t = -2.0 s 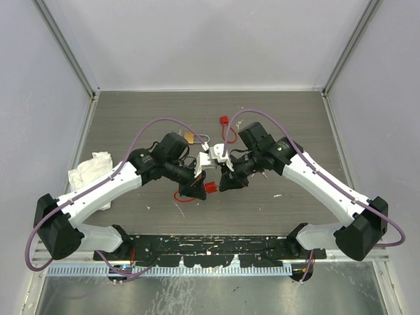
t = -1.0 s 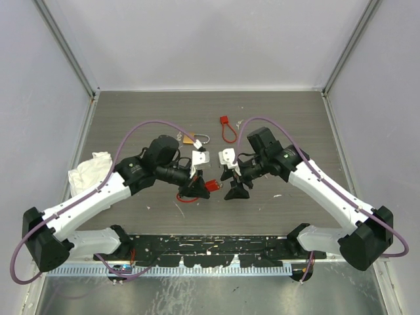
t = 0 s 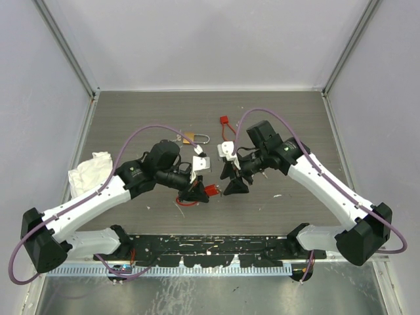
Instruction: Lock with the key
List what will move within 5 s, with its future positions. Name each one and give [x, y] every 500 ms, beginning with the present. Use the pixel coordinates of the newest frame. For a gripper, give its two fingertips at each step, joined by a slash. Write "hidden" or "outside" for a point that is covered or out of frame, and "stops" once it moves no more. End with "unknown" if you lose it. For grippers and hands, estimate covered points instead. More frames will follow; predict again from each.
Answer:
robot's left gripper: [209, 199]/[209, 199] [209, 198]/[209, 199] [208, 197]/[209, 199] [206, 196]/[207, 209] [210, 195]/[211, 203] [211, 191]/[212, 198] [204, 180]/[207, 202] [211, 197]/[211, 199] [214, 197]/[214, 198] [207, 188]/[207, 189] [208, 199]/[208, 200]
robot's right gripper: [223, 194]/[220, 179] [220, 192]/[217, 181] [218, 188]/[218, 188] [219, 186]/[219, 186] [220, 188]/[220, 188] [222, 186]/[222, 185] [222, 189]/[222, 189] [222, 190]/[221, 190] [224, 186]/[224, 186] [222, 184]/[222, 184] [220, 188]/[220, 188]

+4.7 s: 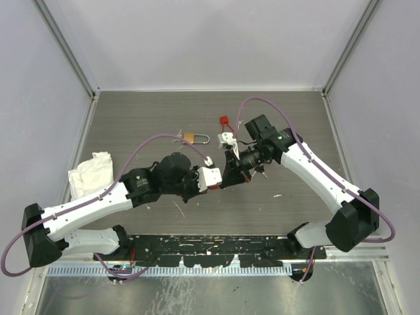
red cable padlock: [199, 190] [198, 191] hidden [202, 194] [206, 191] hidden [204, 193] hidden [203, 196] [196, 199] [191, 196]
robot's left gripper: [206, 189]/[206, 190] [207, 198]/[207, 199] [204, 190]/[205, 191] [211, 201]/[211, 202] [209, 193]/[209, 194] [208, 192]/[208, 194] [210, 195]/[210, 196] [208, 194]/[209, 195] [210, 198]/[210, 198] [205, 201]/[205, 202] [200, 204]/[200, 205]
robot's right gripper: [220, 186]/[220, 186] [221, 188]/[220, 188] [220, 186]/[220, 186] [224, 187]/[224, 187] [225, 188]/[225, 187] [223, 188]/[223, 188] [226, 186]/[226, 186] [223, 187]/[223, 186] [226, 187]/[226, 187] [224, 186]/[224, 186] [236, 186]/[236, 186]

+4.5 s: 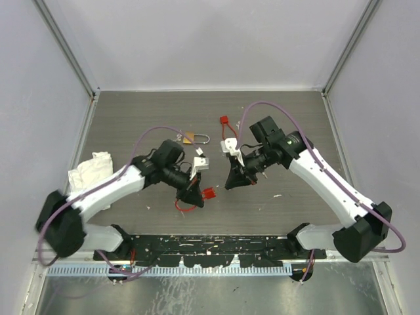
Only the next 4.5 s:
red cable padlock: [196, 199] [190, 196] [185, 193] [180, 190] stops
robot's left gripper: [204, 205]/[204, 206] [199, 202]/[199, 203] [199, 196]/[200, 197] [176, 182]/[180, 181] [146, 169]/[165, 162] [134, 142]/[153, 143] [120, 131]/[142, 138] [125, 130]/[146, 140] [137, 138]/[156, 147] [140, 135]/[158, 144]
robot's right gripper: [226, 188]/[225, 187] [239, 184]/[239, 184] [227, 188]/[227, 187] [194, 191]/[195, 190] [183, 186]/[186, 177] [230, 128]/[246, 103] [246, 115]/[269, 94] [260, 111]/[287, 93] [262, 110]/[290, 93] [265, 109]/[293, 94]

